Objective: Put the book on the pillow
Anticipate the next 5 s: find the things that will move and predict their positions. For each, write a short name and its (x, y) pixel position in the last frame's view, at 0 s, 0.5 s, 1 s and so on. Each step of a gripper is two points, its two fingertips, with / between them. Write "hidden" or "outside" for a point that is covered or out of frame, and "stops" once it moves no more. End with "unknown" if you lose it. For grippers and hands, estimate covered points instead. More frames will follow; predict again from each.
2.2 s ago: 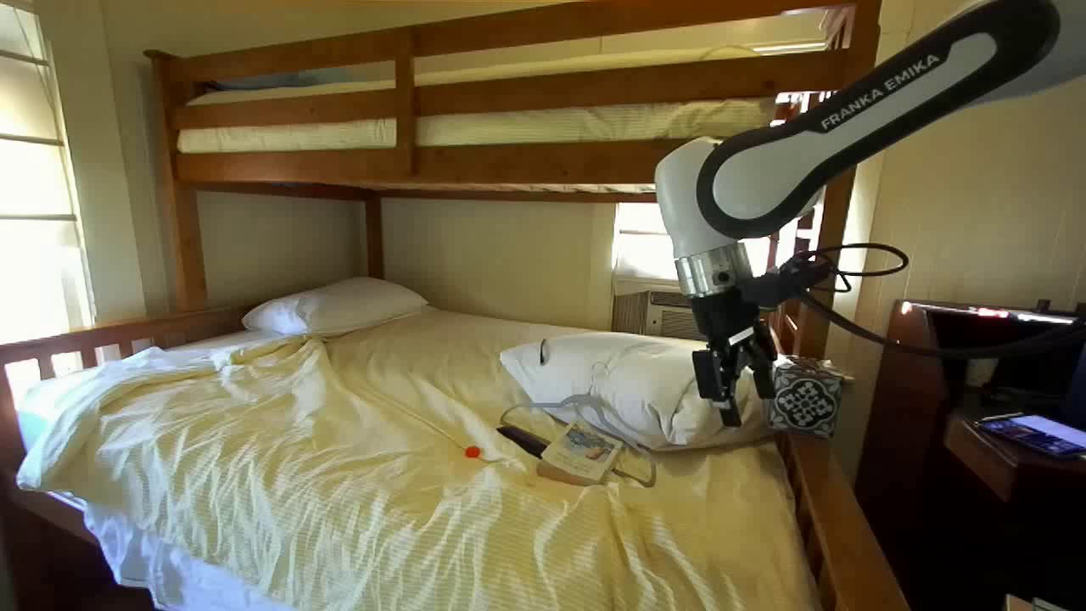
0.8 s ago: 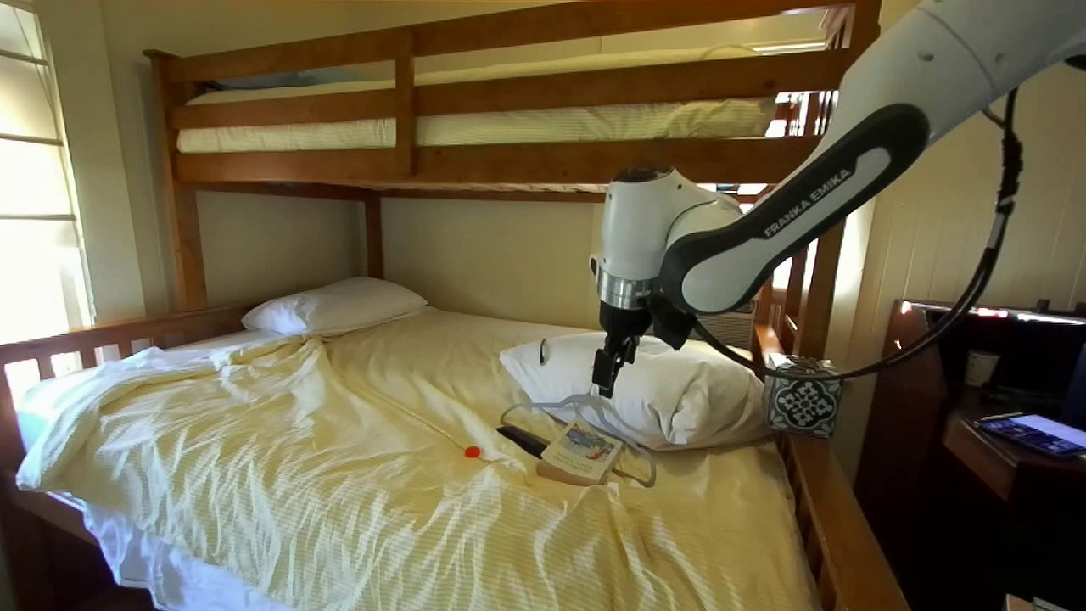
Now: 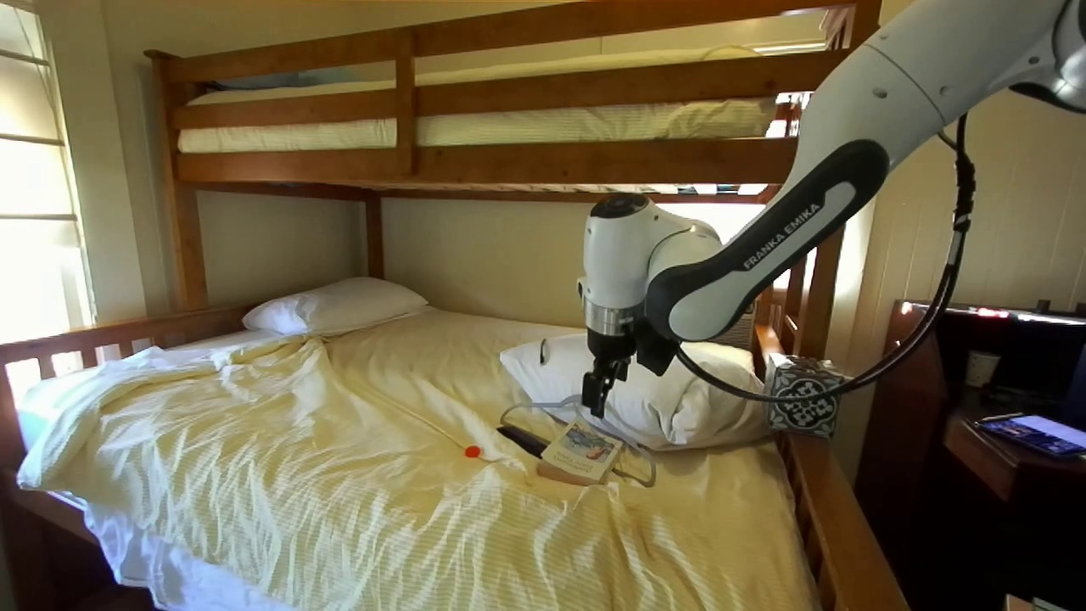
gripper: (620, 380)/(598, 414) (599, 428)/(573, 466) (594, 431)/(567, 468) (584, 441)/(558, 478) (587, 452)/(564, 488) (597, 444)/(574, 478) (590, 437)/(569, 472) (578, 426)/(565, 462) (603, 421)/(598, 457) (612, 435)/(602, 472) (617, 437)/(602, 473)

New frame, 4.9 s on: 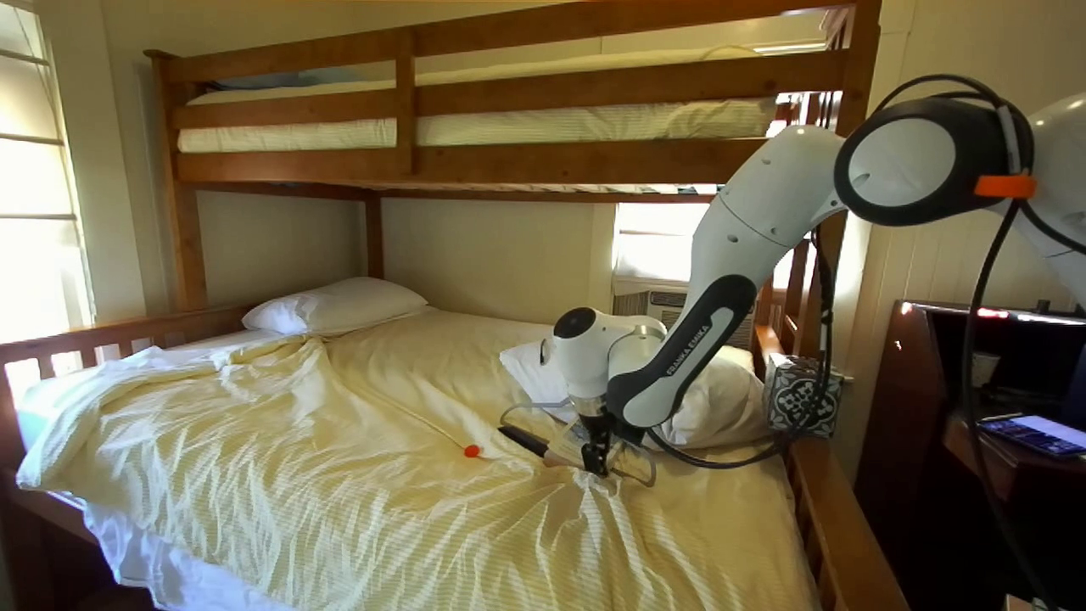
paperback book: (582, 450) (582, 450) (582, 450) (582, 450) (574, 433) (567, 417) (558, 424) (546, 441) (540, 448) stops
gripper: (619, 435)/(603, 471) (613, 445)/(595, 480) (610, 442)/(592, 477) (607, 445)/(591, 481) (592, 429)/(574, 464) (597, 412)/(584, 435) (589, 422)/(583, 432) (543, 388)/(535, 397) (532, 342)/(522, 353) (559, 419)/(535, 451) (566, 428)/(535, 464)

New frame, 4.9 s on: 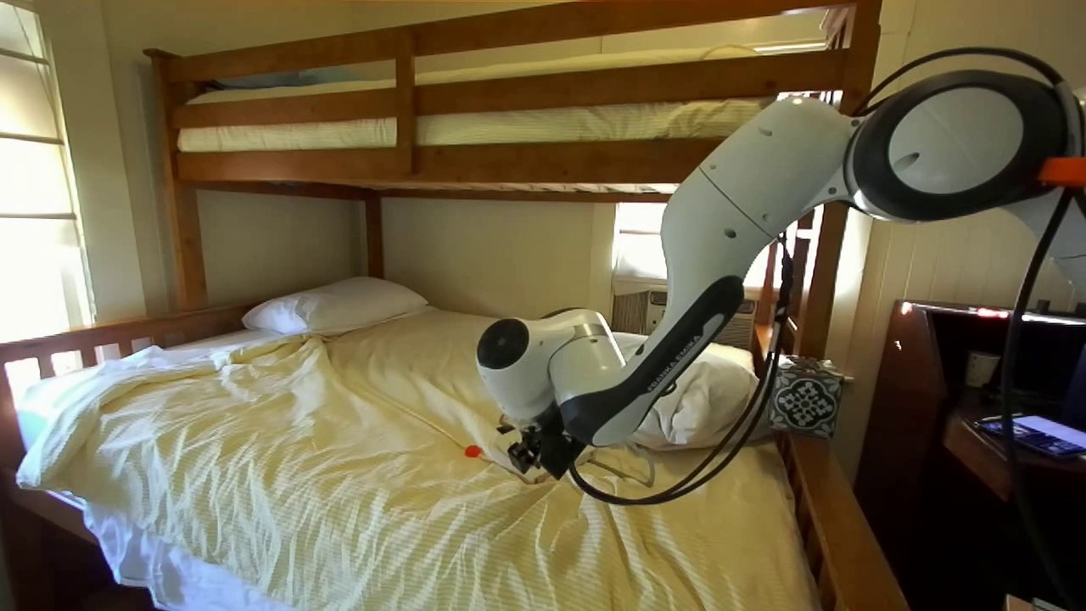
gripper: (567, 425)/(536, 462) (571, 442)/(537, 474) (555, 444)/(520, 473) (555, 435)/(525, 469) (564, 418)/(542, 457) (552, 440)/(527, 480) (550, 445)/(526, 484) (553, 447)/(532, 486) (553, 424)/(530, 459) (551, 420)/(529, 455) (543, 417)/(521, 453)

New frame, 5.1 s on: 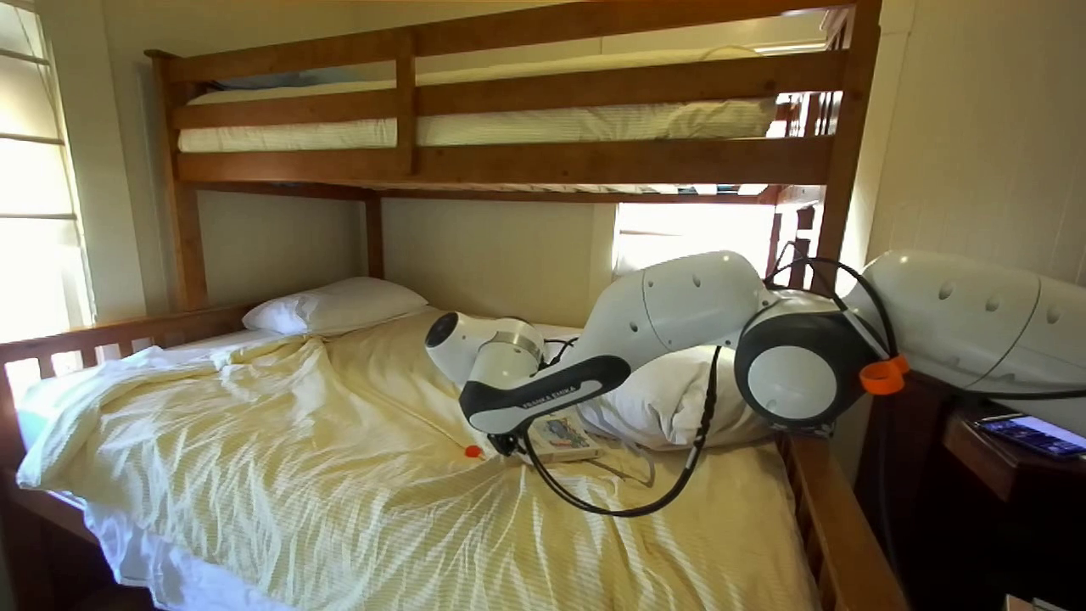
gripper: (545, 412)/(524, 448) (554, 412)/(535, 449) (538, 418)/(520, 457) (539, 419)/(526, 459) (544, 425)/(536, 465) (546, 431)/(538, 471) (562, 425)/(553, 464) (561, 418)/(551, 456) (563, 430)/(554, 469) (555, 435)/(544, 475) (557, 434)/(545, 473)

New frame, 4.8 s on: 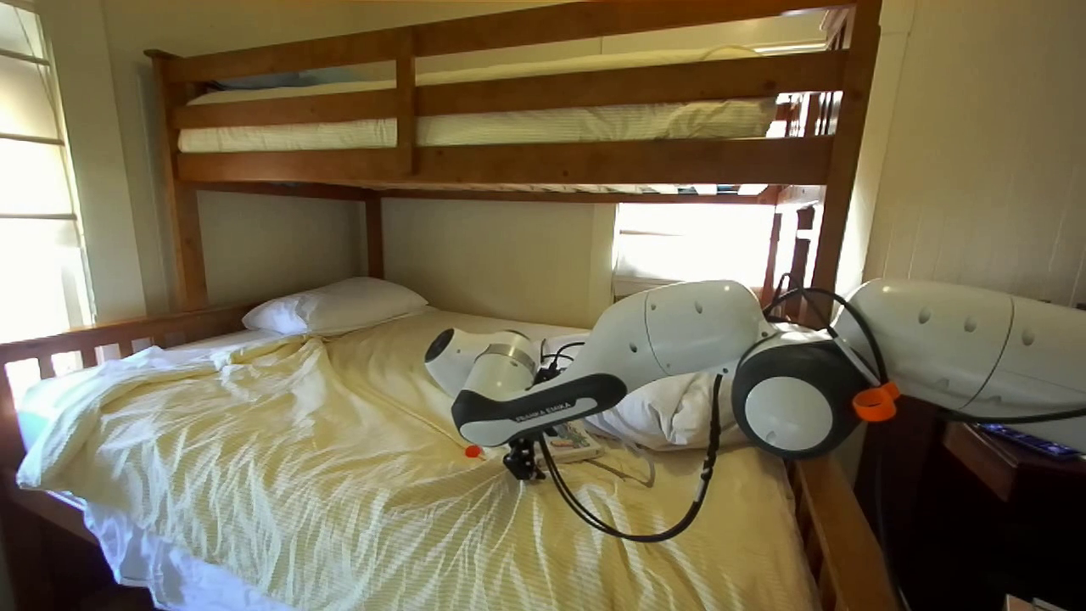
paperback book: (546, 441) (546, 441) (548, 440) (549, 437) (551, 435) (554, 430) (556, 423) (557, 422) (552, 430) stops
gripper: (555, 434)/(543, 473) (549, 434)/(535, 473) (549, 433)/(533, 472) (557, 428)/(541, 465) (560, 416)/(541, 452) (563, 407)/(542, 441) (574, 394)/(551, 425) (579, 402)/(556, 433) (566, 417)/(546, 450) (556, 418)/(543, 453) (552, 418)/(539, 452)

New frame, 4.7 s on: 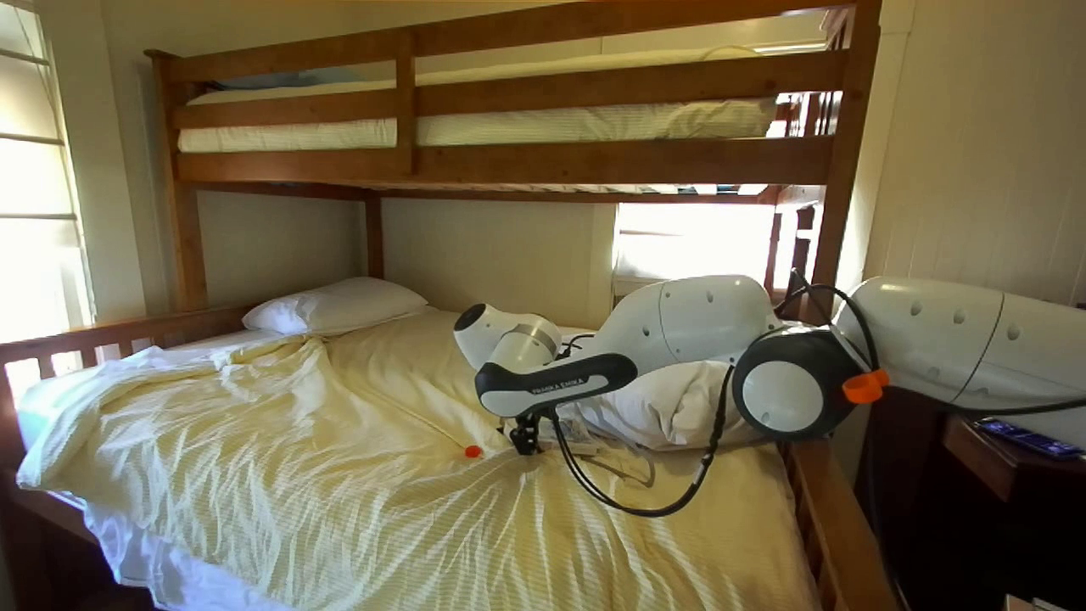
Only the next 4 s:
paperback book: (550, 433) (550, 433) (549, 431) (543, 422) (526, 403) (494, 373) hidden hidden (672, 341)
gripper: (556, 418)/(543, 453) (551, 420)/(538, 454) (553, 427)/(540, 454) (548, 423)/(541, 433) (535, 403)/(529, 410) (501, 338)/(494, 344) (527, 292)/(521, 299) (596, 286)/(591, 294) (653, 315)/(649, 324)

